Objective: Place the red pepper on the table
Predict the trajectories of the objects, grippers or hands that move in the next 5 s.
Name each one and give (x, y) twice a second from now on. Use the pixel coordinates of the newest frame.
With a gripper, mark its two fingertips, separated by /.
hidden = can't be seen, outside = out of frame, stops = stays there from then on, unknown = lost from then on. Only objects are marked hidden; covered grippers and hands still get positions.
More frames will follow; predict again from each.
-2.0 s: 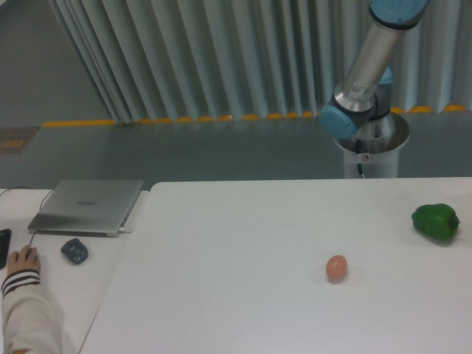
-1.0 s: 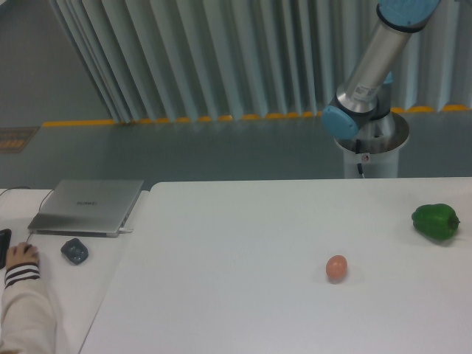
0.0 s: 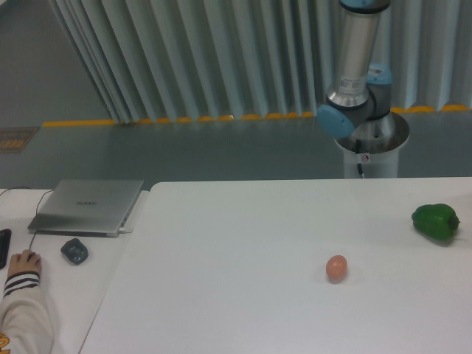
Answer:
red bell pepper: hidden hidden hidden (403, 254) (391, 270) (389, 275) (388, 278) (390, 279) stops
gripper: outside outside (470, 238)/(439, 229) (414, 264)/(390, 251) (405, 281)/(382, 267) (402, 285)/(379, 271) (403, 288)/(378, 271) (406, 289)/(374, 269) (423, 274)/(385, 255) (458, 249)/(424, 226) (467, 237)/(444, 208)

